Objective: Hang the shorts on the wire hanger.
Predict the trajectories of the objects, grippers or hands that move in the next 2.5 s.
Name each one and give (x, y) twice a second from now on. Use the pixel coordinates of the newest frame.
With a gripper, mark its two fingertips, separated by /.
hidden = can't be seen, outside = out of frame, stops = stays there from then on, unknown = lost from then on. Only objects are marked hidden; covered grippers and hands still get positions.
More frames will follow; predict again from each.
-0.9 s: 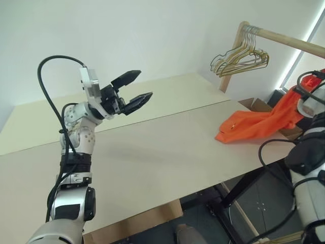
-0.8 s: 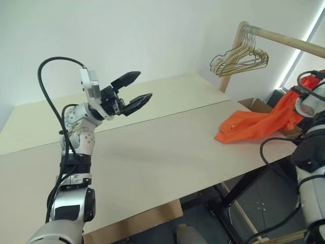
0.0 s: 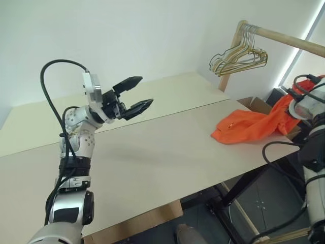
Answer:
orange shorts: (274, 118) (275, 120) (276, 120) (282, 123) (292, 142) (295, 148)
left gripper: (143, 77)/(153, 100) (146, 80)/(156, 103) (145, 82)/(155, 105) (130, 102)/(140, 123) (119, 119)/(132, 138) (117, 125)/(129, 143)
right gripper: outside outside outside (208, 89)/(236, 74) (190, 124)/(204, 106) (192, 137)/(202, 119)

